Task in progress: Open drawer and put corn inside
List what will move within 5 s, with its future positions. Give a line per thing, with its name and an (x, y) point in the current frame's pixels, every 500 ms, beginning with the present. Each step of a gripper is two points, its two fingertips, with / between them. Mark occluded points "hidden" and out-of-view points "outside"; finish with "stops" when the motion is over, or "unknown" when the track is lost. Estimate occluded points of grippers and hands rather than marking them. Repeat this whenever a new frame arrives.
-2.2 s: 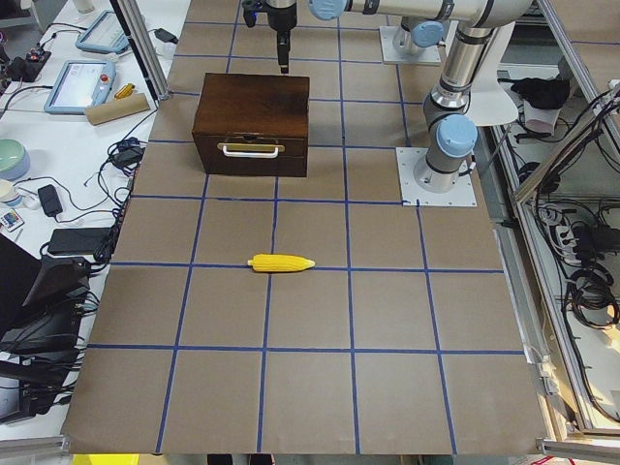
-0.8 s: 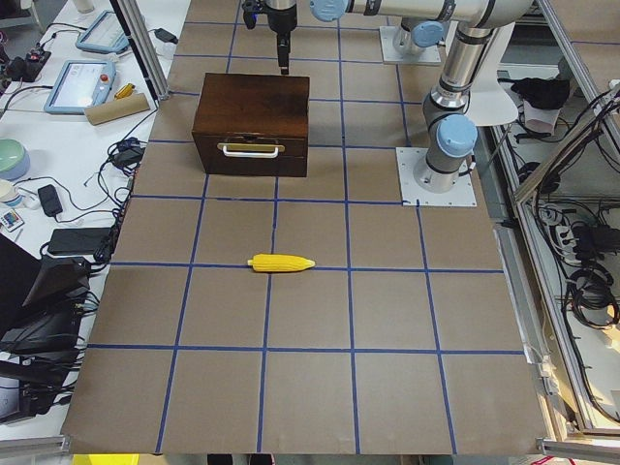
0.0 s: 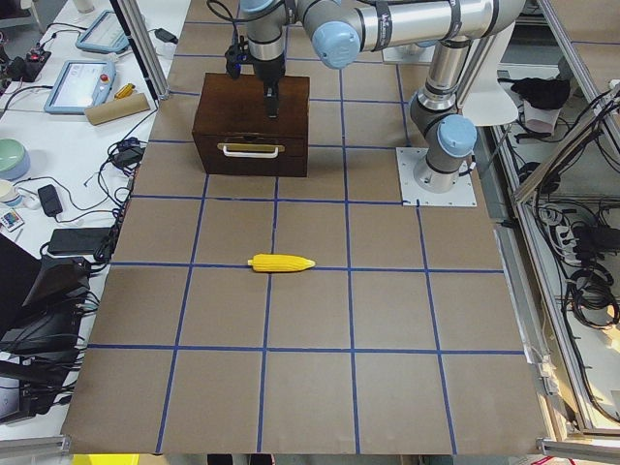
black robot gripper: (272, 117)/(272, 112) (265, 147)/(265, 141) (258, 177)/(258, 169) (251, 199)/(252, 189) (249, 193)/(250, 183) (246, 187)/(247, 176) (245, 186)/(246, 176) (245, 188)/(246, 179) (245, 190)/(246, 182) (246, 193)/(247, 184) (248, 203)/(249, 193)

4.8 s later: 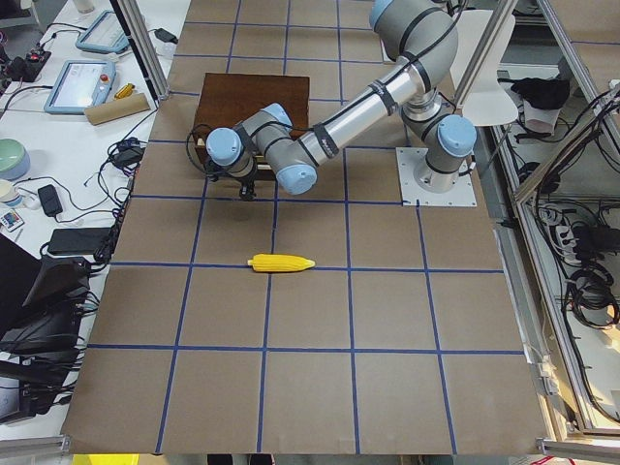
wooden drawer with white handle: (251, 144) (250, 152) (250, 158) (249, 162) stops
black robot gripper: (247, 200)/(248, 190) (250, 210)/(250, 200) (252, 218)/(252, 209) (253, 223)/(254, 213) (255, 227)/(256, 217) (252, 225)/(253, 215) (252, 232)/(253, 221) (254, 250)/(255, 237) (256, 265)/(257, 251) (259, 269)/(260, 254) (262, 274)/(263, 257)

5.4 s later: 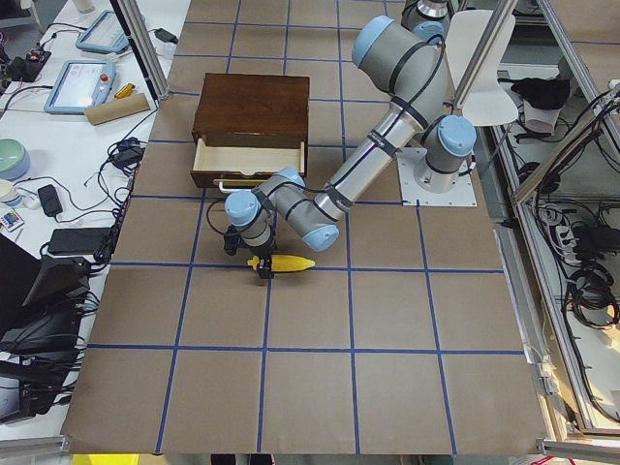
yellow corn cob: (281, 263) (281, 262) (279, 258) (274, 244) (268, 226) (262, 208) (259, 181) (255, 155) (253, 147) (250, 156) (248, 164)
black robot gripper: (264, 278)/(265, 260) (265, 274)/(266, 260) (267, 276)/(267, 261) (262, 264)/(262, 247) (255, 246)/(256, 231) (248, 229)/(249, 214) (245, 200)/(246, 186) (243, 171)/(243, 158) (245, 143)/(246, 132) (252, 116)/(253, 107) (260, 89)/(260, 81)

